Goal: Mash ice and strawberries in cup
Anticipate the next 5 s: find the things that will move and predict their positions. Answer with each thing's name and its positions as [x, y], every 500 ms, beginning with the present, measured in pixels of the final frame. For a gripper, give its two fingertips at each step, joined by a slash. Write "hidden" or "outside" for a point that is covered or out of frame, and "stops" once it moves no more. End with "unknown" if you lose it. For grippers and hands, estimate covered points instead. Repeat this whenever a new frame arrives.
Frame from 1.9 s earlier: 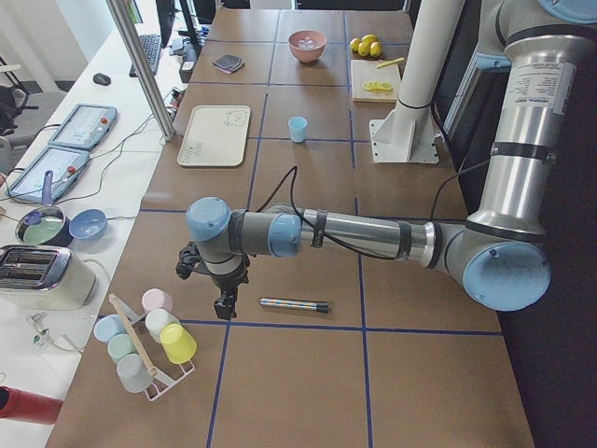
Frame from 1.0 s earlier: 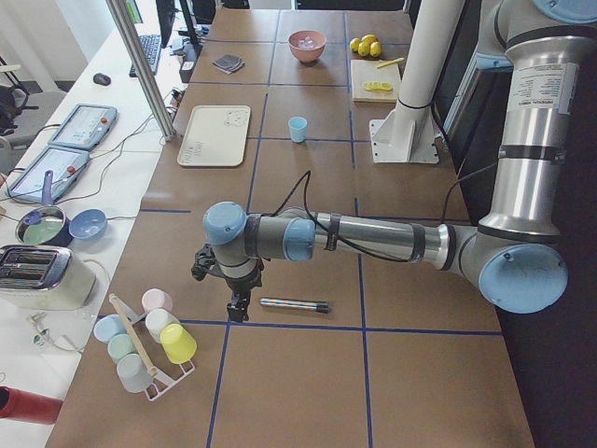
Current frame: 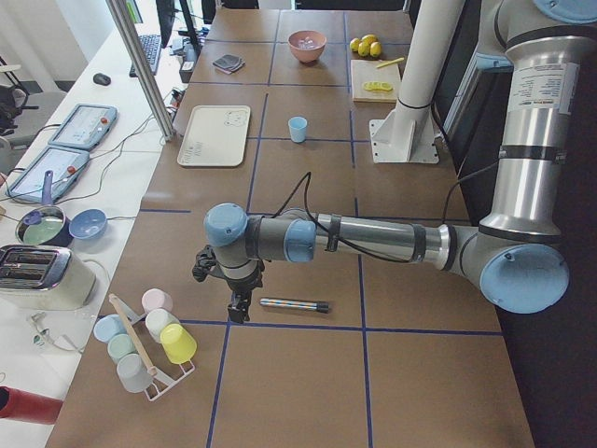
robot's right gripper: [299, 8]/outside [298, 8]/[297, 1] [304, 16]/[306, 9] [306, 26]/[312, 20] [306, 34]/[314, 28] [307, 39]/[316, 33] [307, 43]/[316, 37] [306, 45]/[314, 40] [309, 45]/[312, 43] [308, 44]/[311, 42] [300, 43]/[304, 41]

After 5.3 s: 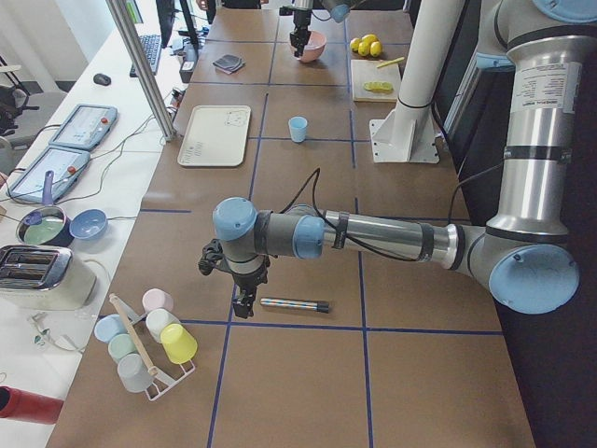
clear ice cube: [298, 56] [296, 88] [294, 111] hidden hidden hidden hidden hidden hidden hidden hidden
robot's right gripper: [297, 57]/[300, 56] [292, 95]/[296, 94] [292, 114]/[296, 113] [294, 116]/[298, 115] [290, 112]/[301, 110] [285, 77]/[296, 73] [299, 50]/[301, 42] [307, 36]/[303, 27] [312, 36]/[307, 28] [313, 39]/[307, 31] [313, 41]/[308, 34]

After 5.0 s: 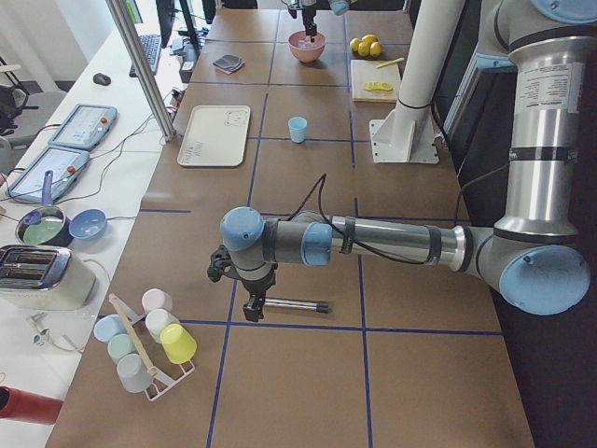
clear ice cube: [312, 43] [310, 40] [308, 38] [306, 39] [302, 65] [299, 87] [299, 105] [299, 120] hidden hidden hidden
robot's left gripper: [260, 316]/[272, 285] [260, 316]/[272, 285] [260, 316]/[272, 285] [260, 315]/[272, 284] [261, 314]/[272, 283] [260, 313]/[272, 282] [261, 313]/[272, 282] [260, 313]/[272, 282] [260, 312]/[272, 282] [260, 312]/[272, 281] [272, 310]/[283, 279]
robot's right gripper: [313, 41]/[308, 34] [311, 40]/[309, 38] [309, 37]/[308, 35] [305, 35]/[304, 34] [297, 54]/[297, 53] [299, 98]/[300, 97] [299, 117]/[300, 116] [299, 120]/[301, 118] [298, 117]/[303, 111] [295, 86]/[298, 81] [303, 50]/[300, 44]

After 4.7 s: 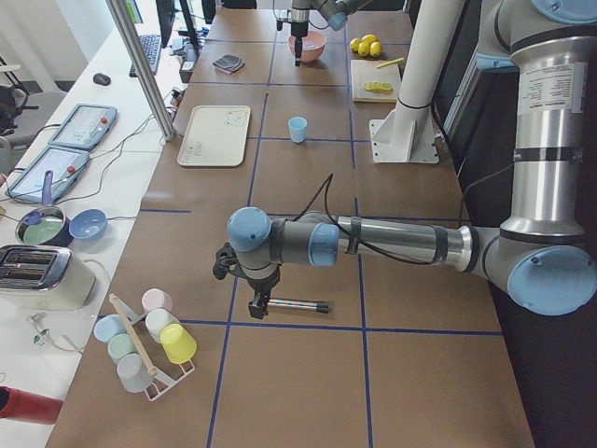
clear ice cube: [306, 46] [306, 46] [306, 46] [306, 46] [306, 46] [305, 45] [301, 43] [298, 45] [298, 71] [298, 88] [298, 104]
robot's left gripper: [264, 312]/[276, 281] [273, 308]/[284, 277] stops
robot's right gripper: [297, 66]/[297, 60] [306, 41]/[301, 34] [305, 40]/[298, 33] [303, 46]/[296, 39] [305, 46]/[298, 40] [306, 46]/[302, 41] [305, 44]/[303, 43] [298, 43]/[297, 41] [297, 69]/[297, 68] [300, 109]/[301, 108] [303, 122]/[304, 120]

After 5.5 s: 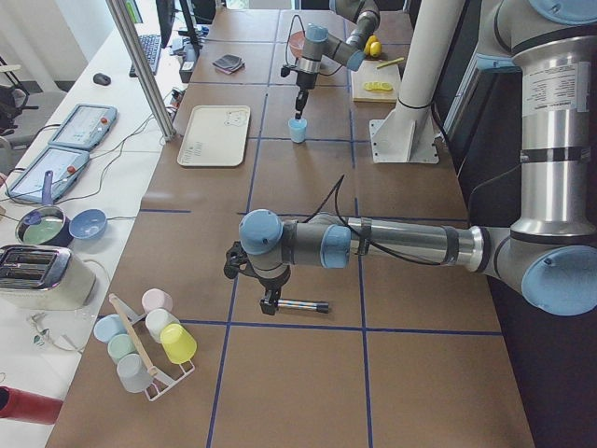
robot's left gripper: [275, 307]/[285, 276] [275, 306]/[284, 275] [275, 285]/[283, 255] [283, 265]/[286, 239] [290, 253]/[289, 230] [295, 253]/[295, 232] [297, 253]/[297, 232] [297, 246]/[297, 237] [287, 203]/[287, 195] [292, 140]/[291, 133] [296, 122]/[295, 116]
robot's right gripper: [298, 119]/[299, 117] [298, 121]/[301, 118] [293, 105]/[298, 100] [291, 79]/[294, 75] [291, 78]/[294, 73] [291, 78]/[294, 73] [291, 78]/[294, 73] [291, 77]/[294, 72] [291, 72]/[294, 66] [291, 67]/[293, 61] [290, 66]/[292, 59]

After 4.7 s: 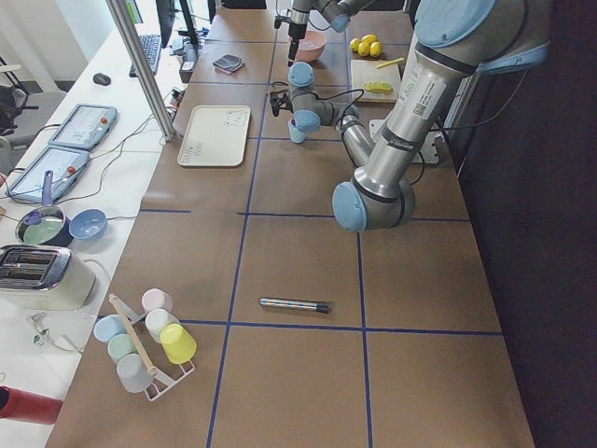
robot's left gripper: [297, 126]/[296, 120] [295, 122]/[294, 115] [297, 126]/[294, 109] [290, 149]/[288, 128] [275, 213]/[280, 191] [267, 290]/[277, 265] [275, 311]/[282, 284] [282, 314]/[286, 287] [281, 317]/[284, 290] [283, 316]/[286, 291] [285, 312]/[287, 296]
robot's right gripper: [290, 66]/[292, 60] [290, 66]/[292, 59] [289, 65]/[292, 59] [284, 51]/[285, 44] [280, 35]/[280, 25] stops

